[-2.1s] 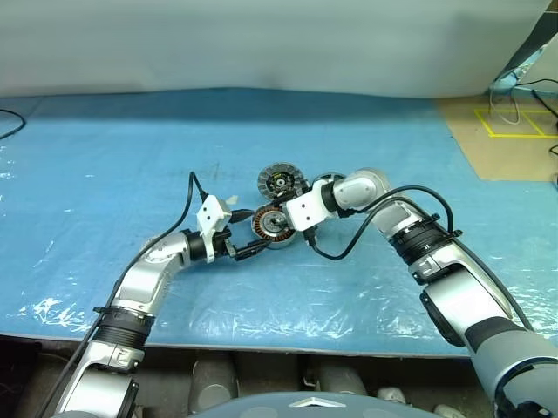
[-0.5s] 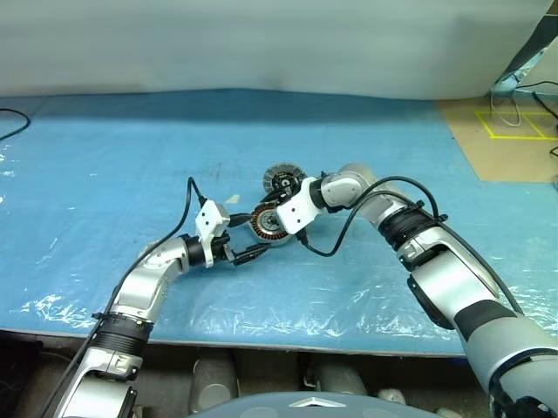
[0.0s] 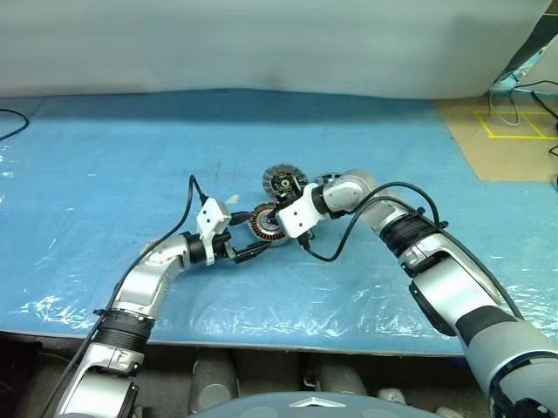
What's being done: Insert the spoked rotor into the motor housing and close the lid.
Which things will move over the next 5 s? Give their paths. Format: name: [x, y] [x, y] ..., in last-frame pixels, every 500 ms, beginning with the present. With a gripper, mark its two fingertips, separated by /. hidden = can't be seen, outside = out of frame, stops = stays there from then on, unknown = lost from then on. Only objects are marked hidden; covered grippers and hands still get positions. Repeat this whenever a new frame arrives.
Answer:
right gripper: [267, 215]/[272, 220] [269, 216]/[273, 220] [269, 211]/[274, 218] [267, 214]/[273, 219] [268, 219]/[272, 222] [268, 219]/[272, 222] [257, 215]/[278, 226] [252, 211]/[280, 228] [248, 209]/[279, 228] [244, 208]/[276, 228] [241, 211]/[273, 230]

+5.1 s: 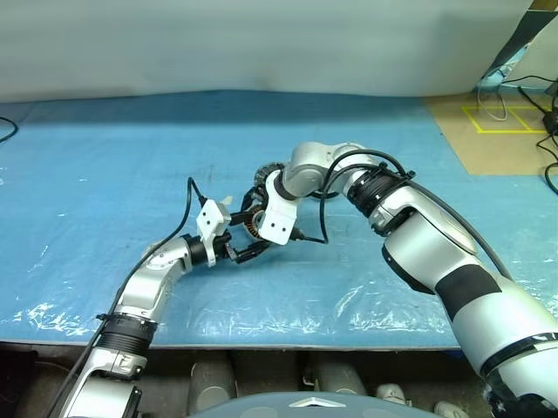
motor housing with copper coils: [265, 224] [266, 223] [269, 223] [270, 224] [272, 224] [275, 224] [273, 223] [272, 223] [272, 221] [271, 220] [273, 216]
round grey lid with circuit board: [276, 180] [276, 179] [276, 179] [278, 179] [280, 179] [283, 179] [282, 179] [282, 179] [283, 179] [285, 179] [291, 177]
spoked rotor: [323, 185] [326, 185] [326, 185] [327, 185] [331, 186] [336, 186] stops
left gripper: [255, 214]/[273, 242] [255, 214]/[273, 242] [255, 215]/[274, 244] [247, 211]/[264, 238] [237, 206]/[254, 233] [238, 206]/[255, 233] [240, 206]/[258, 233] [242, 207]/[259, 234] stops
right gripper: [241, 212]/[272, 230] [238, 213]/[269, 231] [248, 210]/[270, 223] [242, 205]/[262, 214] [263, 197]/[266, 202] [269, 212]/[269, 218] [267, 208]/[267, 213] [264, 204]/[264, 209] [266, 212]/[266, 217] [264, 211]/[265, 215] [266, 208]/[267, 211]

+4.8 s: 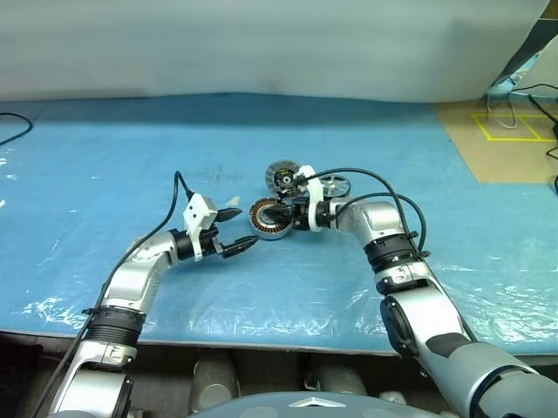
right gripper: [263, 211]/[264, 214] [267, 206]/[268, 210] [269, 204]/[270, 208] [270, 201]/[271, 206] [269, 203]/[270, 208] [270, 198]/[271, 202] [271, 194]/[273, 198] [275, 195]/[277, 199] [275, 210]/[276, 214] [273, 210]/[275, 214] [273, 204]/[274, 208]

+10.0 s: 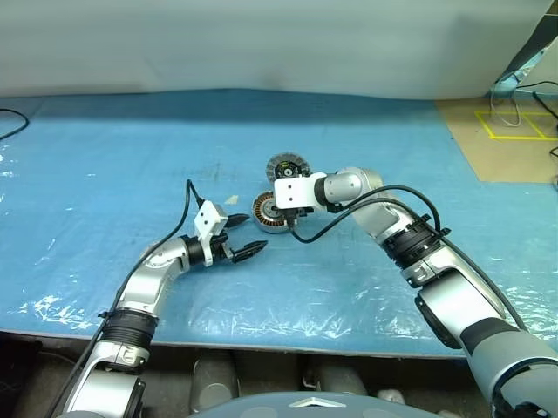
left gripper: [250, 216]/[269, 242] [252, 216]/[271, 242] [255, 218]/[274, 243] [254, 216]/[273, 242] [254, 214]/[272, 240] [254, 215]/[272, 241] [254, 219]/[272, 245] [256, 228]/[275, 255] [259, 233]/[278, 259] [256, 233]/[276, 260] [259, 228]/[279, 256]
right gripper: [271, 206]/[274, 210] [271, 207]/[274, 211] [272, 208]/[274, 211] [275, 199]/[277, 219] [277, 190]/[279, 220] [279, 182]/[282, 217] [279, 182]/[285, 216] [272, 191]/[286, 214] [269, 199]/[285, 212] [269, 203]/[280, 212] [268, 205]/[277, 212]

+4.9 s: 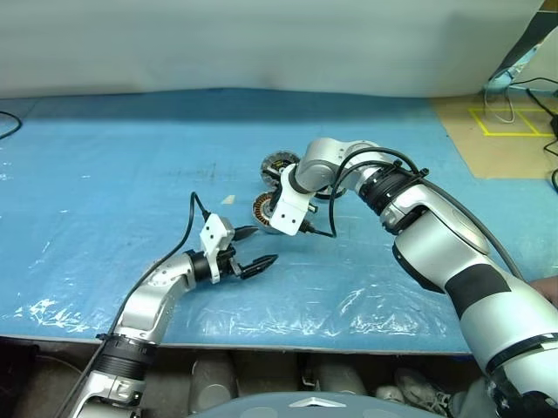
left gripper: [259, 228]/[279, 256] [258, 229]/[278, 257] [257, 231]/[277, 258] [257, 231]/[277, 258] [257, 232]/[276, 258] [259, 220]/[278, 246] [262, 205]/[280, 231] [262, 195]/[279, 220] [262, 199]/[279, 225] [262, 203]/[280, 230] [262, 204]/[280, 230]
right gripper: [269, 206]/[277, 212] [265, 203]/[278, 213] [260, 200]/[279, 214] [259, 201]/[279, 215] [258, 202]/[279, 215] [277, 191]/[292, 201] [298, 179]/[305, 186] [315, 169]/[317, 173] [323, 176]/[327, 181] [331, 184]/[336, 188] [331, 186]/[335, 190]

